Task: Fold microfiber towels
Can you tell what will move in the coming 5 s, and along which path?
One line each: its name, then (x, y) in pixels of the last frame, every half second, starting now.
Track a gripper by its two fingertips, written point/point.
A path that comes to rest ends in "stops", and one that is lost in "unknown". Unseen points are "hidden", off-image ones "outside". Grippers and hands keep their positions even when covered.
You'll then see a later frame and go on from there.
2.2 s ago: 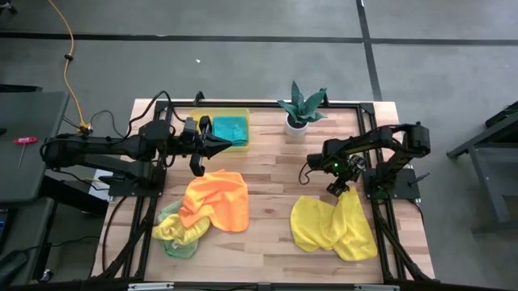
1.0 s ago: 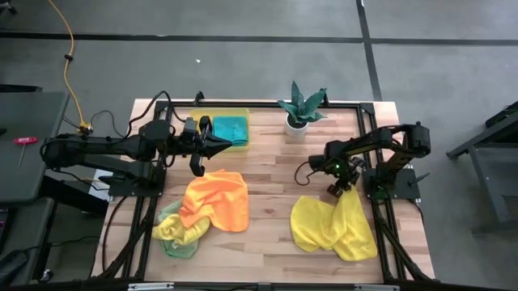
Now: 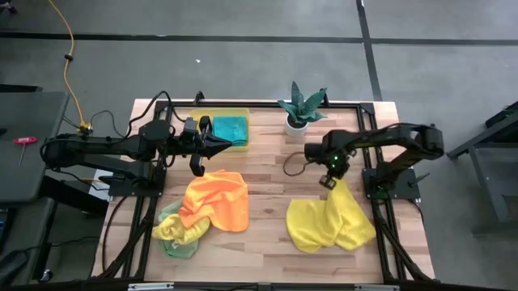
yellow microfiber towel: (330, 219) (313, 208) (298, 199) (293, 195) (291, 194) (290, 194) (289, 195) (289, 195) (288, 196) (286, 196) (277, 164)
robot's left gripper: (232, 144)/(232, 144) (245, 147)/(246, 148) (268, 151)/(271, 160) (271, 150)/(275, 159) (271, 152)/(275, 158) (266, 162)/(267, 162) (262, 170)/(262, 170) (263, 170)/(263, 170) (262, 170)/(262, 170) (258, 165)/(258, 165) (247, 133)/(247, 133)
robot's right gripper: (338, 177)/(338, 177) (299, 157)/(299, 157) (279, 154)/(279, 154) (273, 154)/(273, 154) (272, 153)/(272, 153) (282, 152)/(283, 152) (297, 162)/(303, 157) (294, 156)/(300, 151) (293, 155)/(297, 152) (292, 157)/(292, 156) (311, 136)/(311, 136)

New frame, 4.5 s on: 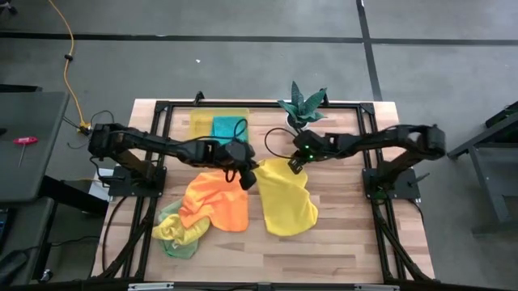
yellow microfiber towel: (286, 196) (277, 164) (278, 137) (288, 129) (291, 135) (292, 123) (299, 141) (299, 166) (292, 183) stops
robot's left gripper: (258, 165)/(258, 165) (247, 133)/(247, 133) (247, 108)/(247, 108) (261, 110)/(261, 110) (268, 118)/(268, 118) (269, 92)/(269, 92) (280, 130)/(280, 130) (282, 180)/(282, 180) (277, 210)/(277, 210) (272, 221)/(272, 221) (268, 206)/(268, 206)
robot's right gripper: (292, 157)/(292, 156) (311, 136)/(311, 136) (328, 112)/(328, 112) (346, 104)/(346, 104) (338, 124)/(338, 124) (344, 114)/(344, 114) (340, 134)/(340, 134) (334, 171)/(334, 171) (331, 206)/(331, 206) (339, 220)/(339, 220) (334, 192)/(334, 192)

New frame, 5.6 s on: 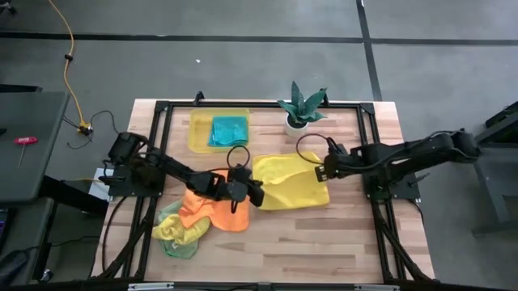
yellow microfiber towel: (291, 181) (290, 177) (290, 176) (290, 176) (290, 175) (290, 175) (290, 175) (290, 175) (291, 175) (298, 171) (300, 170)
robot's left gripper: (263, 182)/(263, 182) (259, 167)/(259, 167) (257, 165)/(257, 165) (259, 161)/(259, 161) (260, 161)/(260, 162) (258, 157)/(262, 161) (254, 140)/(260, 148) (255, 160)/(258, 168) (255, 160)/(257, 167) (255, 160)/(257, 167) (271, 160)/(274, 168)
robot's right gripper: (325, 171)/(325, 171) (325, 161)/(325, 161) (323, 160)/(323, 160) (323, 158)/(323, 158) (319, 158)/(322, 158) (318, 156)/(325, 155) (314, 149)/(322, 146) (317, 174)/(321, 171) (317, 168)/(317, 168) (329, 162)/(329, 162) (323, 156)/(323, 156)

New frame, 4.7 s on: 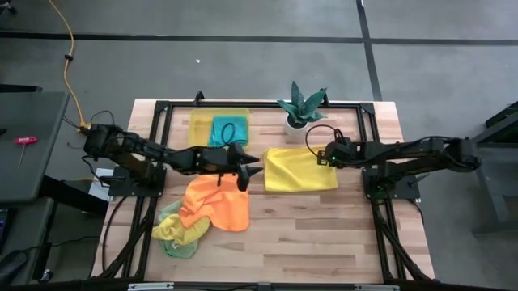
robot's left gripper: (260, 160)/(263, 168) (269, 158)/(271, 162) (271, 153)/(271, 153) (265, 149)/(265, 149) (274, 133)/(274, 133) (270, 159)/(270, 159) (267, 176)/(267, 176) (266, 175)/(266, 175) (266, 174)/(266, 174) (267, 178)/(268, 184) (271, 184)/(270, 193)
robot's right gripper: (329, 160)/(329, 160) (316, 162)/(316, 162) (311, 177)/(311, 177) (313, 180)/(313, 180) (312, 164)/(312, 164) (330, 158)/(330, 158) (331, 165)/(334, 164) (325, 167)/(331, 163) stops

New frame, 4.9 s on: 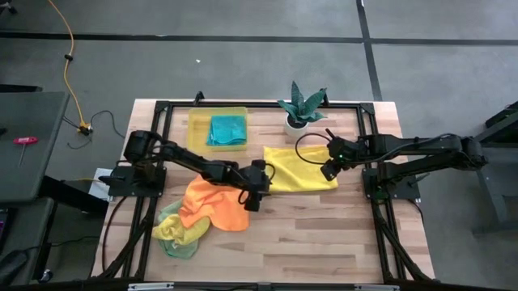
robot's left gripper: (272, 184)/(270, 194) (271, 187)/(268, 195) (269, 184)/(268, 189) (267, 187)/(267, 187) (266, 187)/(266, 187) (266, 187)/(266, 187) (266, 187)/(266, 187) (260, 189)/(260, 189) (260, 182)/(260, 182) (260, 173)/(260, 173) (259, 168)/(259, 168)
robot's right gripper: (324, 167)/(330, 163) (325, 168)/(331, 163) (330, 173)/(336, 169) (335, 184)/(342, 183) (333, 186)/(341, 186) (332, 187)/(337, 188) (331, 188)/(332, 189) (332, 195)/(332, 195) (328, 186)/(328, 186) (327, 174)/(327, 174) (326, 172)/(326, 172)

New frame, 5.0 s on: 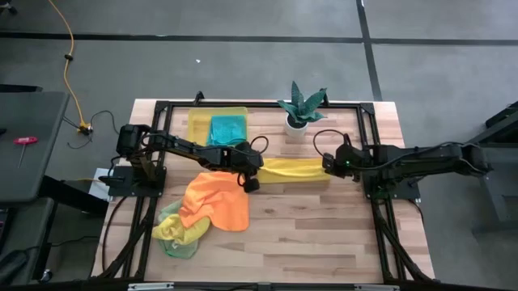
robot's left gripper: (259, 168)/(259, 168) (260, 168)/(260, 168) (260, 163)/(261, 165) (260, 159)/(261, 163) (258, 150)/(261, 159) (263, 148)/(265, 160) (262, 162)/(262, 163) stops
robot's right gripper: (326, 172)/(326, 172) (325, 170)/(325, 170) (323, 165)/(327, 168) (322, 153)/(326, 158) (323, 152)/(327, 157) (311, 153)/(312, 154) (296, 170)/(296, 170) (295, 163)/(295, 163) (301, 155)/(301, 155) (327, 163)/(329, 162) (322, 170)/(331, 166)

